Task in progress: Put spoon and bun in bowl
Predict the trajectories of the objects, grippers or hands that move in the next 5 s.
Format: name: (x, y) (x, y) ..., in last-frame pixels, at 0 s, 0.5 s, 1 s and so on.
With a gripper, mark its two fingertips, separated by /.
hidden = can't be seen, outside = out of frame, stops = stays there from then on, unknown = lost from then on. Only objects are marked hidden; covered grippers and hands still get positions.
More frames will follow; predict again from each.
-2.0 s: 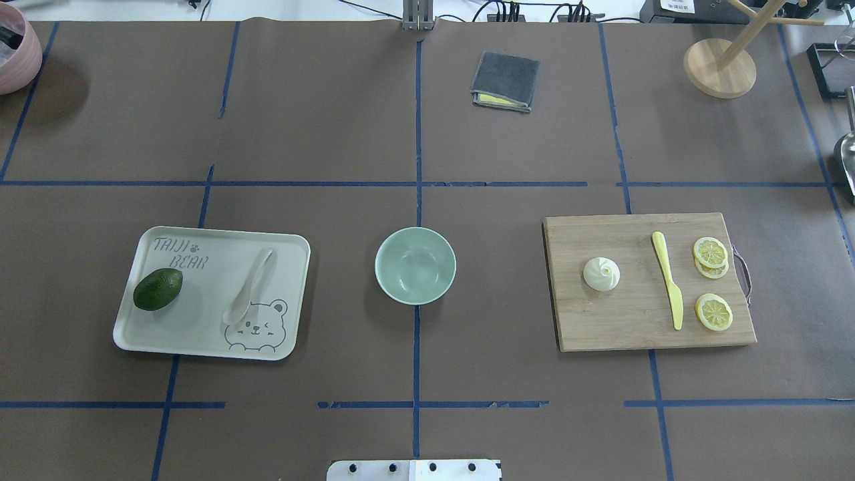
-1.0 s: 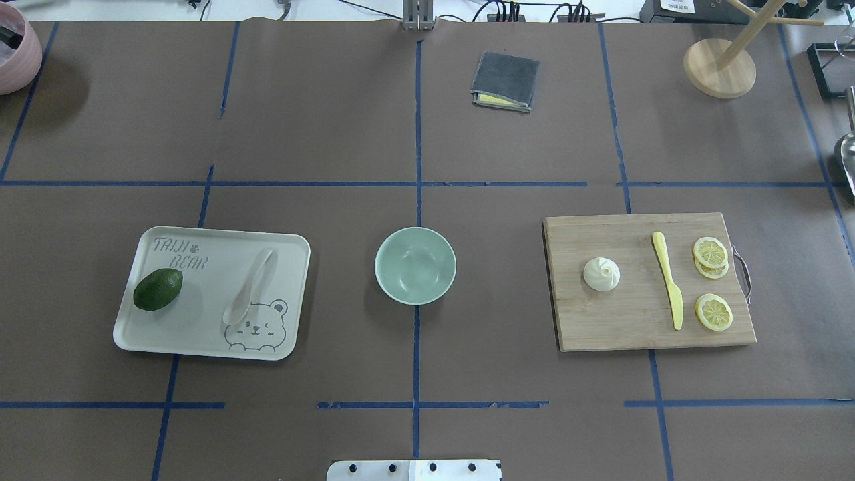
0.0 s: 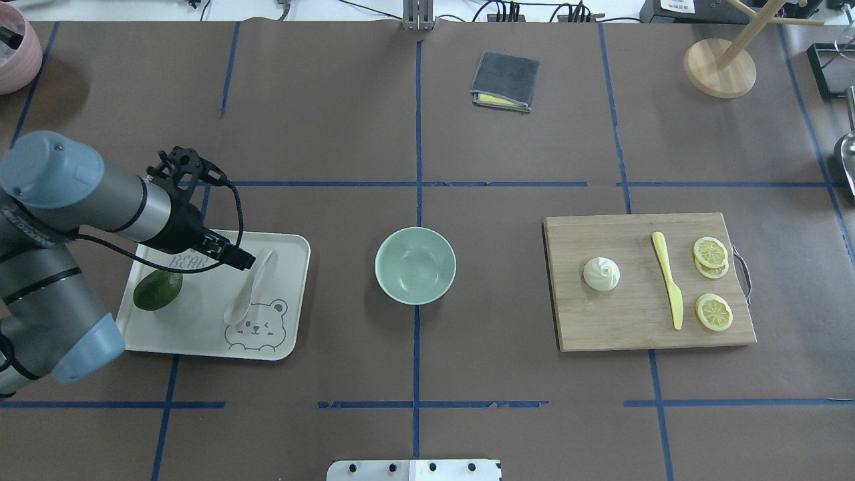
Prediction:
white soup spoon: (250, 287) (250, 287) (250, 287) (250, 287) (250, 287) (257, 282) (334, 259) (409, 249) stops
robot's left gripper: (211, 240)/(248, 262) (232, 263)/(274, 278) (231, 271)/(274, 285) (234, 275)/(271, 288) (249, 280)/(261, 284) (260, 276)/(269, 279) (338, 252)/(347, 252) (410, 242)/(420, 241) (410, 242)/(421, 242) (383, 241)/(425, 240) (325, 212)/(372, 219)
robot's right gripper: outside outside outside outside outside outside outside outside outside outside (762, 200)/(801, 198)

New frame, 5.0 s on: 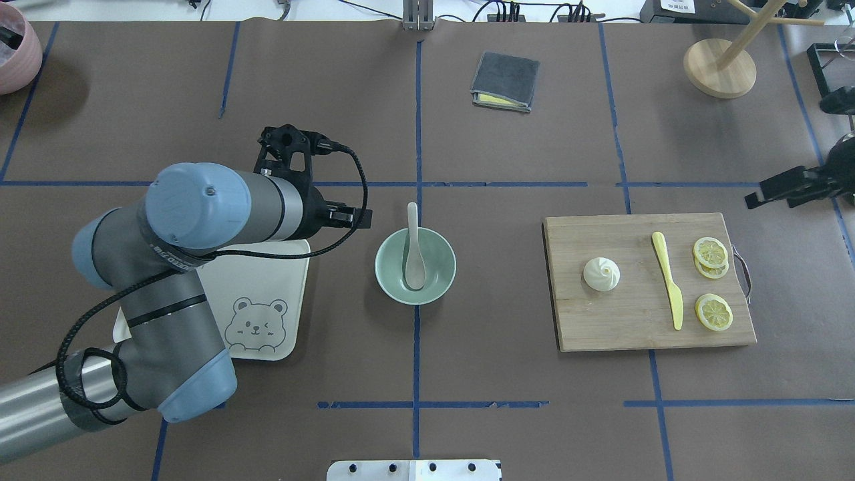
white steamed bun: (601, 274) (601, 274) (601, 274) (601, 274) (601, 274) (601, 274) (601, 274) (601, 274) (601, 274) (579, 266) (526, 260)
robot's left gripper: (320, 211)/(367, 218) (298, 208)/(347, 217) (296, 208)/(345, 217) (295, 207)/(345, 216) (295, 207)/(345, 216) (291, 208)/(342, 217) (291, 208)/(342, 217) (291, 208)/(342, 217) (292, 208)/(342, 217) (290, 204)/(340, 214) (251, 183)/(303, 191)
robot's right gripper: (750, 203)/(789, 201) (622, 235)/(663, 241) (596, 263)/(639, 267) (588, 274)/(633, 277) (583, 280)/(628, 281) (579, 273)/(621, 274) (582, 270)/(619, 271) (582, 271)/(619, 272) (584, 272)/(614, 272) (577, 266)/(590, 266) (492, 247)/(509, 250)

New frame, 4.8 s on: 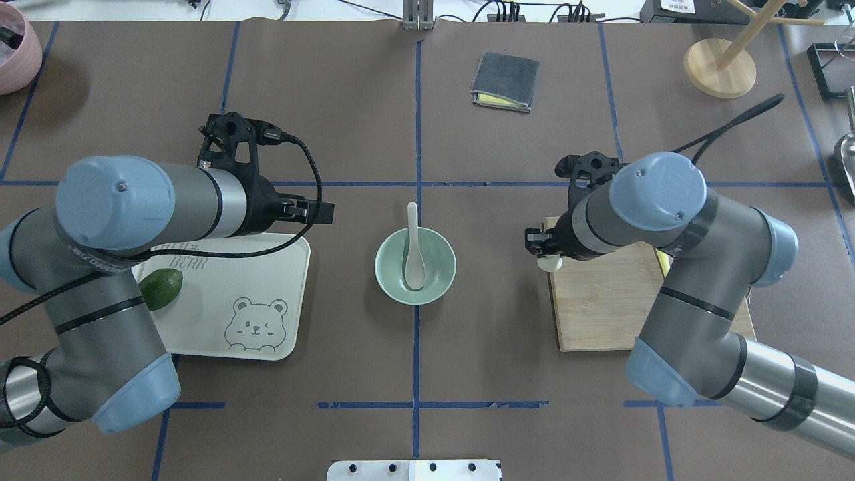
white steamed bun: (550, 255) (501, 264) (451, 274) (420, 279) stops
robot's left gripper: (276, 199)/(328, 208) (223, 164)/(275, 171) (169, 132)/(222, 143) (164, 130)/(217, 141) (163, 130)/(216, 141) (114, 129)/(167, 147) outside/(43, 149) outside outside outside outside
robot's right gripper: (539, 252)/(554, 253) (451, 249)/(469, 254) (419, 269)/(440, 274) (411, 274)/(433, 279) (400, 270)/(438, 278) (421, 240)/(472, 255) (596, 187)/(648, 203) (823, 172)/outside outside stops

